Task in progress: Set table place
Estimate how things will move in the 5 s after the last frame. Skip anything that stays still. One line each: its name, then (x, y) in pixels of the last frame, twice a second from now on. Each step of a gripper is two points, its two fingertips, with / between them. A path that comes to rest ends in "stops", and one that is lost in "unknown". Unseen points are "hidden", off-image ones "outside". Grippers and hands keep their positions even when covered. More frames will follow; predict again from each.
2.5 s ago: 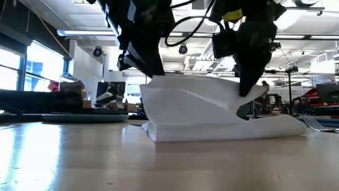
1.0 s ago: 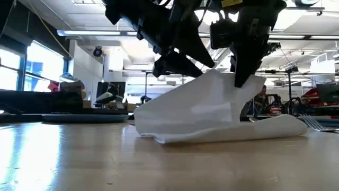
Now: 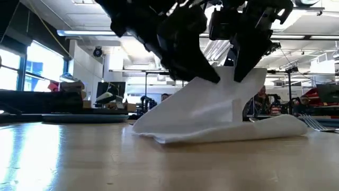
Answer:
white cloth napkin: (211, 111) (208, 111) (208, 112) (208, 111) (207, 109) (210, 100) (210, 104) (211, 111) (211, 112) (215, 121) (230, 130)
left gripper: (219, 82)/(211, 80) (184, 82)/(185, 78) (163, 95)/(165, 91) (158, 91)/(156, 90) (156, 78)/(151, 79) (157, 47)/(153, 48) (157, 52)/(154, 52) (158, 76)/(155, 76) (158, 77)/(155, 77) (159, 92)/(157, 92) (142, 94)/(138, 93)
right gripper: (237, 82)/(238, 80) (237, 83)/(238, 81) (235, 84)/(237, 81) (236, 84)/(238, 82) (236, 80)/(238, 78) (234, 58)/(236, 55) (234, 73)/(236, 70) (238, 85)/(240, 83) (229, 83)/(231, 81) (224, 100)/(226, 98) (223, 94)/(225, 93)

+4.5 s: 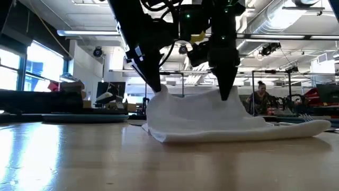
white cloth napkin: (215, 121) (230, 130) (230, 130) (230, 131) (208, 123) (189, 111) (138, 86) (123, 89) (119, 99) (122, 119) (130, 139)
left gripper: (159, 92)/(157, 92) (142, 94)/(138, 93) (175, 82)/(182, 76) (170, 132)/(162, 126) (162, 104)/(159, 102) (156, 77)/(154, 76) (122, 43)/(119, 42) (111, 35)/(111, 34) (108, 34)/(112, 32) (103, 29)/(101, 27) (131, 56)/(120, 53)
right gripper: (224, 100)/(226, 98) (223, 94)/(225, 93) (275, 90)/(255, 95) (286, 99)/(271, 106) (271, 92)/(254, 99) (254, 114)/(246, 107) (194, 77)/(196, 72) (194, 89)/(196, 83) (211, 118)/(212, 108) (231, 116)/(221, 109) (247, 78)/(234, 72)

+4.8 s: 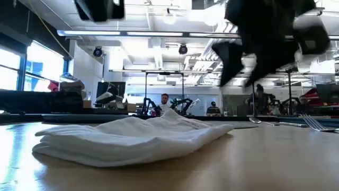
white cloth napkin: (130, 139) (130, 139) (81, 131) (32, 123) (28, 122) (25, 121) stops
silver fork: (326, 126) (326, 126) (326, 126) (326, 126) (326, 126) (326, 126) (313, 123) (207, 130) (132, 129) (106, 127) (106, 127)
left gripper: (100, 22)/(86, 20) (179, 107)/(171, 102) (100, 115)/(95, 112) (22, 124)/(19, 122) outside outside outside outside outside (76, 91)/(83, 90) (95, 100)/(111, 94)
right gripper: (245, 88)/(220, 87) (250, 63)/(254, 49) (251, 60)/(253, 45) (253, 58)/(253, 41) (292, 90)/(289, 79) (331, 121)/(326, 117) (330, 127)/(324, 125) (207, 123)/(200, 123) (152, 120)/(141, 115) (197, 75)/(186, 69) (243, 30)/(236, 26)

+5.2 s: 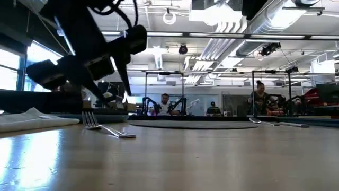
silver fork: (106, 127) (106, 127) (95, 119) (63, 84) (32, 102) (26, 117) stops
round grey woven placemat: (194, 125) (194, 125) (194, 125) (194, 125) (194, 125) (194, 125) (194, 125) (195, 127) (197, 131) (199, 135) (202, 140)
blue plate: (85, 118) (85, 118) (85, 118) (85, 118) (85, 118) (85, 118) (85, 118) (85, 118) (87, 118) (91, 119) (94, 119)
left gripper: (108, 106)/(130, 96) (94, 128)/(117, 127) (90, 127)/(98, 127) (68, 90)/(72, 90) (22, 107)/(27, 107) (15, 116)/(24, 114) (17, 94)/(37, 89) (51, 65)/(63, 58) (73, 71)/(84, 66) (97, 93)/(110, 87) (122, 115)/(135, 108)
right gripper: (248, 20)/(244, 15) (258, 7)/(255, 5) (257, 5)/(254, 3) (251, 11)/(244, 8) (242, 18)/(232, 13) (228, 31)/(217, 25) (196, 60)/(183, 55) (192, 118)/(186, 118) (200, 101)/(195, 100) (212, 57)/(206, 55) (225, 14)/(217, 10)

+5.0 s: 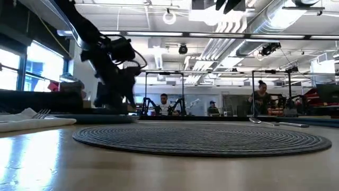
round grey woven placemat: (202, 140) (203, 140) (203, 140) (203, 140) (203, 140) (203, 140) (205, 140) (207, 142) (208, 143) stops
blue plate: (94, 119) (114, 119) (114, 119) (116, 119) (126, 119) (126, 119) (124, 117) (147, 108) (170, 98) (195, 114) (206, 125)
left gripper: (122, 115)/(135, 108) (139, 60)/(146, 51) (106, 28)/(115, 17) (102, 29)/(111, 19) (99, 25)/(105, 13) (88, 27)/(93, 15) (88, 26)/(92, 13) (90, 27)/(95, 16) (92, 29)/(97, 18) (93, 30)/(99, 19) (94, 31)/(100, 20)
right gripper: (225, 14)/(217, 10) (203, 60)/(196, 56) (166, 112)/(159, 105) (157, 113)/(145, 110) (163, 117)/(148, 115) (174, 118)/(159, 116) (169, 122)/(160, 116) (195, 109)/(187, 104) (220, 96)/(213, 92) (238, 109)/(232, 104) (248, 122)/(241, 116)

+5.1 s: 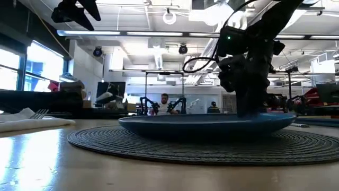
round grey woven placemat: (209, 144) (196, 147) (184, 150) (172, 153) stops
blue plate: (207, 126) (199, 127) (191, 128) (182, 129) stops
silver spoon: hidden hidden hidden hidden hidden hidden (271, 111) (305, 102) (324, 127) (319, 129) (319, 129)
left gripper: (94, 31)/(101, 21) (94, 31)/(100, 21) (95, 31)/(100, 21) (95, 31)/(100, 21) (96, 32)/(101, 22) (96, 33)/(103, 24) stops
right gripper: (250, 124)/(242, 118) (251, 117)/(245, 112) (253, 109)/(247, 106) (254, 101)/(250, 101) (261, 105)/(257, 105) (268, 109)/(264, 109) (275, 112)/(271, 112) (304, 107)/(300, 106) (337, 132)/(332, 131) (333, 134)/(324, 135) (311, 101)/(294, 101)

